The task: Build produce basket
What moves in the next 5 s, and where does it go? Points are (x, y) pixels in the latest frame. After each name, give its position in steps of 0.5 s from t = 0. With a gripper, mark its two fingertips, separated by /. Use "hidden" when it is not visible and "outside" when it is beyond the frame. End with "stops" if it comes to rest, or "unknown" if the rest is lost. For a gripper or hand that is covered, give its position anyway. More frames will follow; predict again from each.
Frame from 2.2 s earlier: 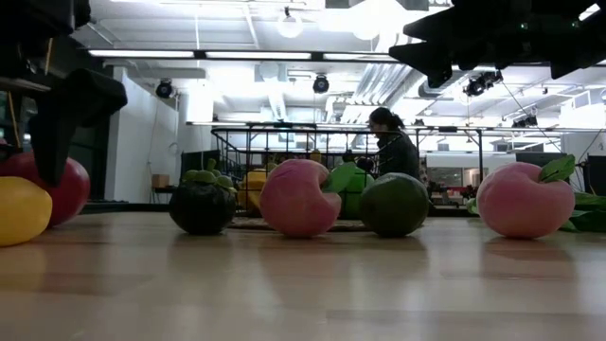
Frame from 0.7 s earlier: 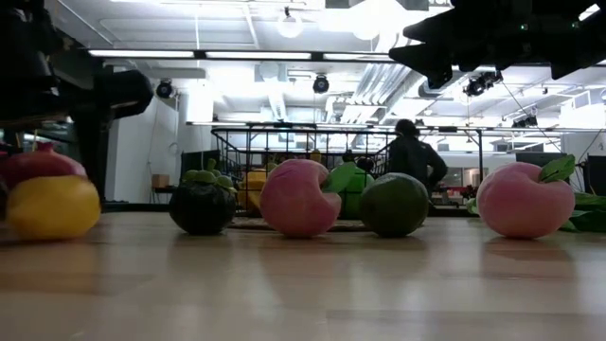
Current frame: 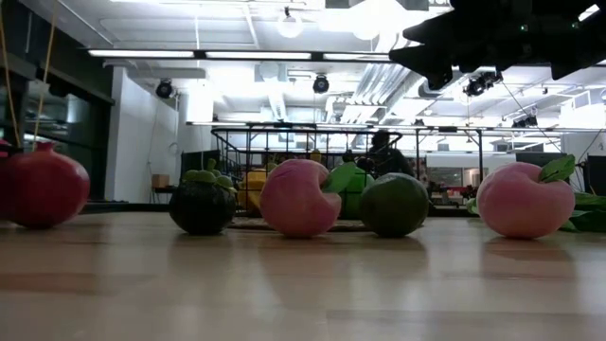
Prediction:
yellow lemon: hidden (229, 9) (232, 13) (234, 16) (235, 17) (240, 37) (254, 86) (268, 135) (271, 170) (272, 179) (273, 180)
robot's left gripper: outside (240, 16)/outside (245, 19)/outside (246, 22)/outside (246, 27)/(241, 1) (246, 24)/outside (284, 64)/(290, 49) (270, 138)/(280, 137) (261, 150)/(271, 151) (260, 82)/(270, 68) (214, 25)/outside

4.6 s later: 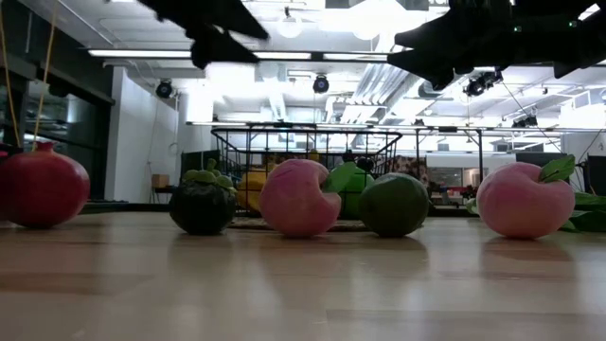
dark green avocado: (394, 205) (394, 205) (394, 205) (394, 205) (394, 205) (394, 205) (382, 204) (404, 185) (416, 145) (393, 44) (387, 47)
robot's left gripper: (260, 60)/(267, 39) (210, 28)/outside stops
robot's right gripper: (394, 40)/(387, 59) (394, 36)/(387, 55) (394, 36)/(387, 55) (412, 101)/(398, 116) (405, 154)/(391, 162) (409, 170)/(390, 175) (402, 221)/(381, 210) (391, 216)/(375, 207) (432, 150)/(418, 152) (384, 47)/(384, 60) (381, 49)/(380, 62)

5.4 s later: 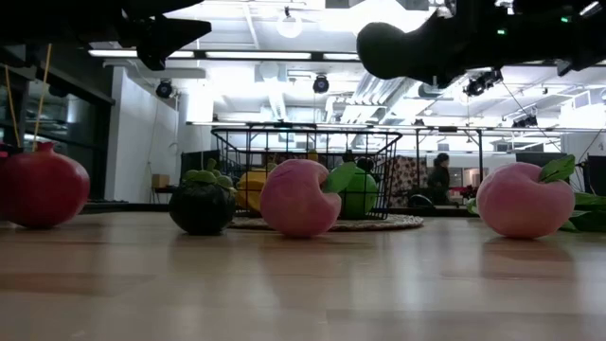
yellow lemon: (273, 180) (273, 180) (273, 180) (275, 183) (279, 189) (283, 194) stops
dark green avocado: (386, 50) (363, 88) (339, 125) (325, 148) hidden hidden hidden hidden hidden hidden hidden
robot's left gripper: (210, 24)/outside (210, 25)/outside (210, 25)/outside (210, 25)/outside (210, 25)/outside (211, 29)/(205, 2) (211, 29)/(204, 1) (216, 29)/(210, 1) (217, 90)/(220, 73) (229, 135)/(225, 123) (216, 169)/(216, 158)
robot's right gripper: (378, 51)/(381, 65) (344, 94)/(357, 101) (318, 138)/(333, 140) (317, 149)/(333, 150) (318, 140)/(336, 141) (380, 53)/(378, 83) (397, 31)/(390, 63) (393, 44)/(390, 73) stops

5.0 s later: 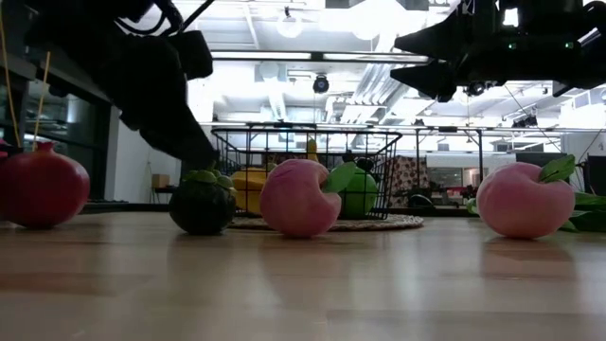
dark mangosteen with green cap: (203, 203) (204, 203) (207, 202) (209, 198) (208, 151) (205, 76) (216, 60) (236, 82) (254, 107) (261, 134) (267, 128)
robot's left gripper: (216, 169)/(216, 158) (212, 192)/(209, 190) (223, 212)/(216, 218) (226, 210)/(220, 215) (238, 114)/(229, 99) (224, 48)/(218, 24) (222, 59)/(217, 34) (236, 51)/(235, 21) (248, 127)/(269, 121) (259, 142)/(281, 137) (266, 134)/(287, 129)

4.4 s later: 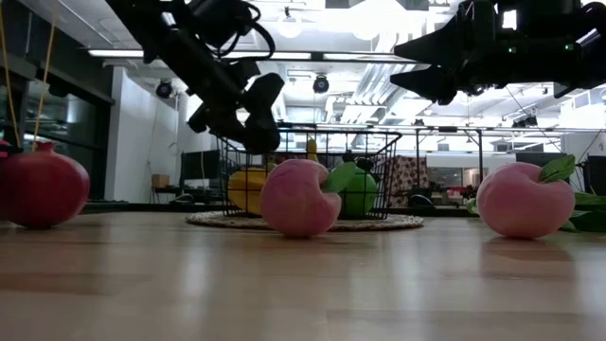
dark mangosteen with green cap: (260, 135) (266, 129) (264, 136) (251, 165) (249, 170) stops
pink peach with leaf: (300, 198) (300, 198) (300, 198) (300, 198) (300, 198) (300, 198) (300, 198) (301, 198) (302, 197) (301, 197) (304, 186)
robot's left gripper: (256, 145)/(278, 140) (266, 134)/(287, 129) (262, 132)/(287, 129) (268, 88)/(290, 73) (227, 55)/(235, 25) (218, 40)/(208, 2) (218, 44)/(211, 7) (218, 46)/(212, 9) (218, 48)/(212, 12) stops
robot's right gripper: (393, 52)/(389, 79) (393, 52)/(389, 79) (393, 52)/(389, 79) (393, 52)/(389, 79) (393, 52)/(389, 79) (393, 52)/(389, 79) (383, 58)/(374, 89) (319, 107)/(308, 120) (306, 199)/(286, 202) (300, 209)/(285, 209) (292, 203)/(281, 204)

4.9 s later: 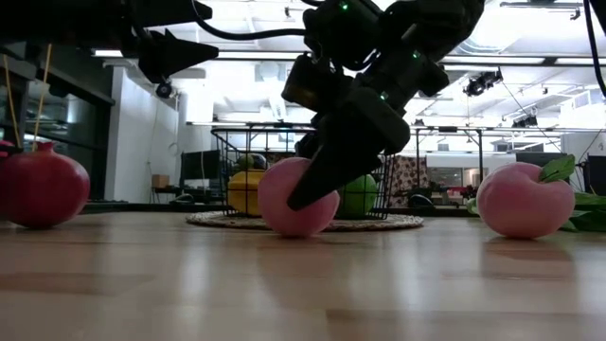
pink peach with leaf: (297, 197) (333, 140) (369, 82) (394, 43) (377, 75) (341, 101) (335, 117) (327, 137) (317, 160) (311, 173) (311, 173)
robot's left gripper: (218, 50)/(212, 14) (218, 53)/(212, 19) (217, 56)/(215, 23) (217, 54)/(215, 21) (217, 54)/(215, 21) (217, 54)/(215, 21) (217, 57)/(214, 25) stops
robot's right gripper: (292, 203)/(281, 204) (318, 132)/(302, 142) (385, 9)/(375, 38) (387, 20)/(382, 47) (366, 51)/(373, 74) (318, 93)/(332, 110) (315, 113)/(335, 122) (311, 119)/(331, 130) (304, 121)/(327, 133) (363, 50)/(365, 73) (414, 30)/(401, 64)

